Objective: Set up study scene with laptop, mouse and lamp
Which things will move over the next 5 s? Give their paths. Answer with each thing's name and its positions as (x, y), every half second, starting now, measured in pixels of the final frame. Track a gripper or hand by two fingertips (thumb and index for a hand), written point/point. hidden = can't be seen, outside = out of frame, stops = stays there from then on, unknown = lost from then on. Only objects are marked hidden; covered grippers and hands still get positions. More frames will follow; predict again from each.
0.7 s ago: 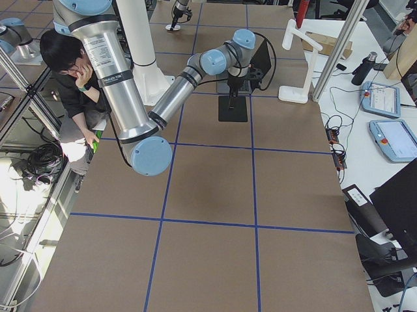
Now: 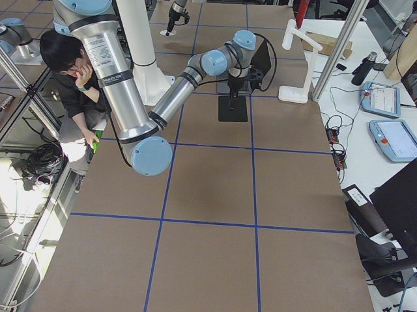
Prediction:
white computer mouse: (168, 33) (180, 44) (190, 55) hidden hidden hidden hidden (234, 101) stops
human hand on the left: (77, 73)/(84, 65) (77, 73)/(84, 65) (76, 73)/(83, 65) (76, 73)/(81, 66) (76, 73)/(80, 66) (76, 73)/(80, 66) (76, 73)/(80, 66) (75, 73)/(80, 66) (75, 74)/(79, 68) (72, 82)/(73, 80) (69, 90)/(66, 93)
robot's left gripper: (168, 33)/(167, 37) (171, 45)/(172, 49) (191, 55)/(193, 60) (208, 68)/(210, 74) (223, 86)/(225, 92) (232, 92)/(233, 98) (236, 93)/(236, 100) (236, 96)/(237, 103) (235, 97)/(235, 105) (232, 98)/(232, 106) (232, 89)/(231, 99)
robot's right gripper: (231, 96)/(231, 110) (231, 100)/(232, 114) (231, 101)/(232, 115) (232, 103)/(232, 117) (233, 108)/(233, 123) (233, 110)/(234, 125) stops

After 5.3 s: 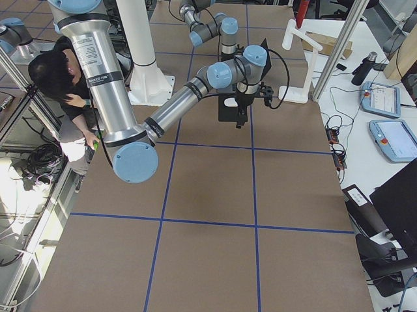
human hand on the left: (68, 95)/(63, 99) (73, 99)/(67, 103) (77, 102)/(72, 106) (76, 104)/(71, 108) (75, 106)/(70, 110) (75, 107)/(70, 111) (78, 105)/(74, 110) (81, 103)/(77, 109) (75, 109)/(74, 116) (68, 115)/(71, 123) (70, 120)/(74, 129)
robot's left gripper: (228, 76)/(228, 84) (228, 41)/(226, 48) (246, 5)/(244, 11) outside outside stops
robot's right gripper: (239, 113)/(238, 127) (246, 115)/(245, 130) (251, 127)/(252, 143) (246, 150)/(248, 169) (234, 174)/(235, 195) (229, 186)/(228, 208) (226, 198)/(224, 221) (221, 206)/(217, 229) (222, 206)/(218, 229) (224, 204)/(221, 228) (224, 204)/(222, 227)

